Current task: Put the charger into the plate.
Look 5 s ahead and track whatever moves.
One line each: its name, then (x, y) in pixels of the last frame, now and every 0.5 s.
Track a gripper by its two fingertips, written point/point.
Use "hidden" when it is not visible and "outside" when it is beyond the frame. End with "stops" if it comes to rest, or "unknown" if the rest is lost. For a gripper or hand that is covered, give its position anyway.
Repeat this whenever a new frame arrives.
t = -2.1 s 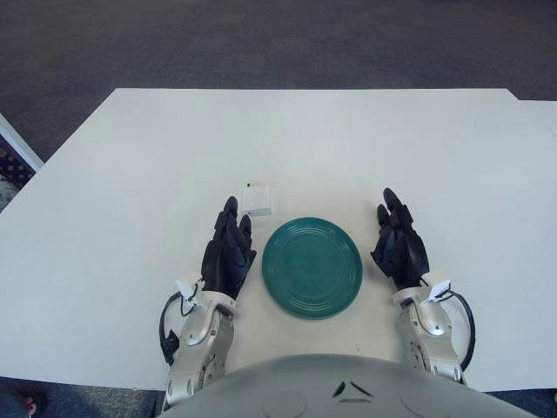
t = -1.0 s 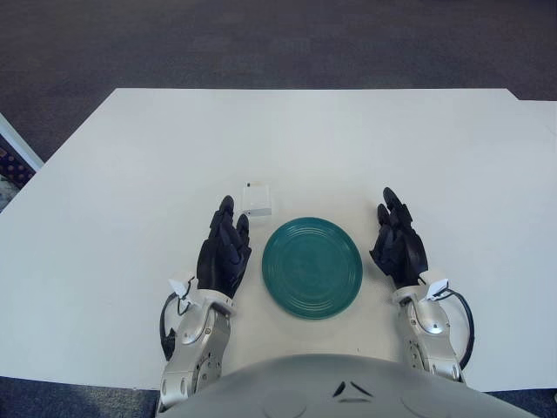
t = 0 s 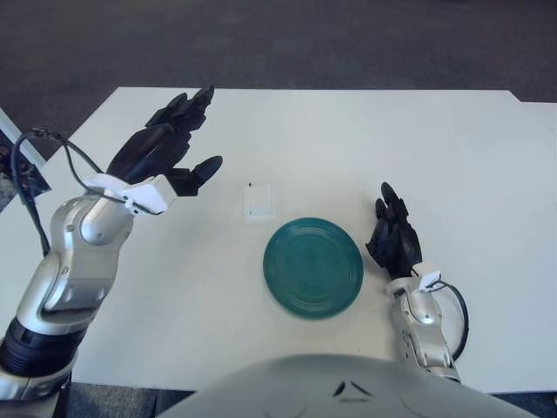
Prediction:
left gripper: (220, 159)/(212, 86) (248, 170)/(257, 105) (253, 199)/(269, 137) (257, 229)/(282, 169) (262, 240)/(288, 183) (267, 240)/(289, 186) (269, 231)/(284, 178) (271, 222)/(281, 172) (269, 215)/(276, 169) (267, 210)/(271, 169) (267, 209)/(268, 172)

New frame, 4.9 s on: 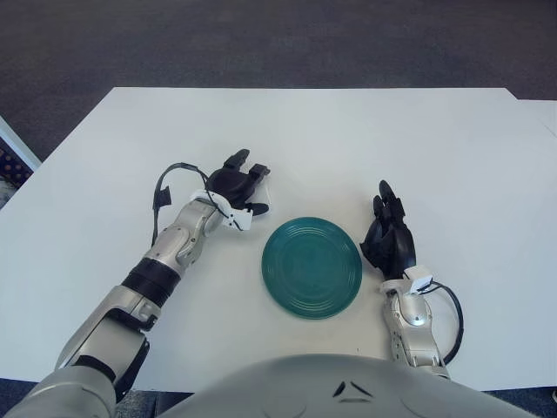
white square charger: (257, 199) (257, 199) (257, 199) (257, 199) (257, 199) (253, 188) (254, 181) (256, 181) (262, 180) (278, 180) (294, 179)
left gripper: (267, 208)/(268, 172) (266, 210)/(267, 175) (264, 212)/(267, 178) (263, 214)/(266, 181) (264, 213)/(266, 181) (260, 207)/(261, 171) (256, 199)/(264, 164) (255, 197)/(268, 163) (259, 197)/(274, 162) (272, 197)/(293, 162) (284, 197)/(313, 163)
right gripper: (377, 196)/(383, 181) (376, 197)/(382, 182) (376, 197)/(382, 182) (375, 198)/(381, 183) (377, 199)/(383, 184) (377, 201)/(384, 185) (378, 201)/(386, 185) (383, 201)/(391, 185) (386, 201)/(394, 185) stops

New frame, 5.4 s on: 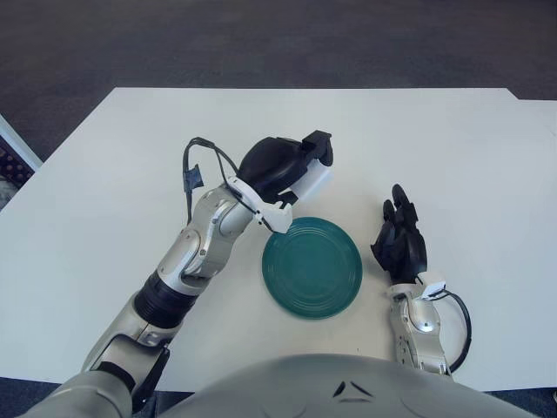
white square charger: (306, 179) (313, 220) (322, 256) (311, 274) (305, 280) (303, 281) (300, 271) (303, 263) (305, 259) (308, 265) (308, 268)
left gripper: (294, 198)/(328, 163) (294, 238)/(341, 204) (298, 268)/(350, 244) (286, 280)/(344, 269) (280, 284)/(337, 274) (277, 284)/(334, 274) (276, 273)/(330, 267) (278, 267)/(332, 263) (280, 264)/(335, 261) (281, 271)/(337, 261) (285, 279)/(337, 250)

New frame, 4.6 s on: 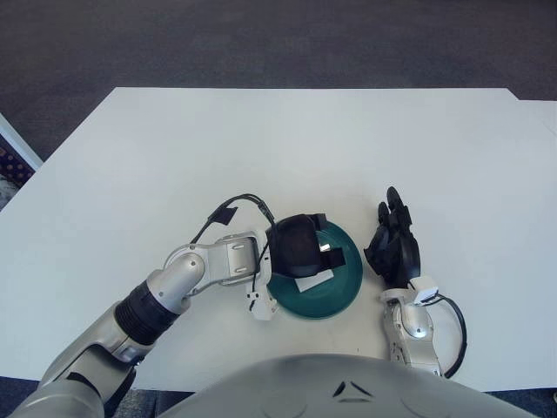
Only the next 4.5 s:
left gripper: (281, 273)/(339, 260) (286, 280)/(337, 247) (297, 276)/(354, 229) (302, 281)/(359, 228) (302, 256)/(342, 199) (299, 187)/(298, 125) (252, 162)/(246, 140) (244, 198)/(229, 178) (241, 209)/(231, 190) (247, 228)/(236, 193)

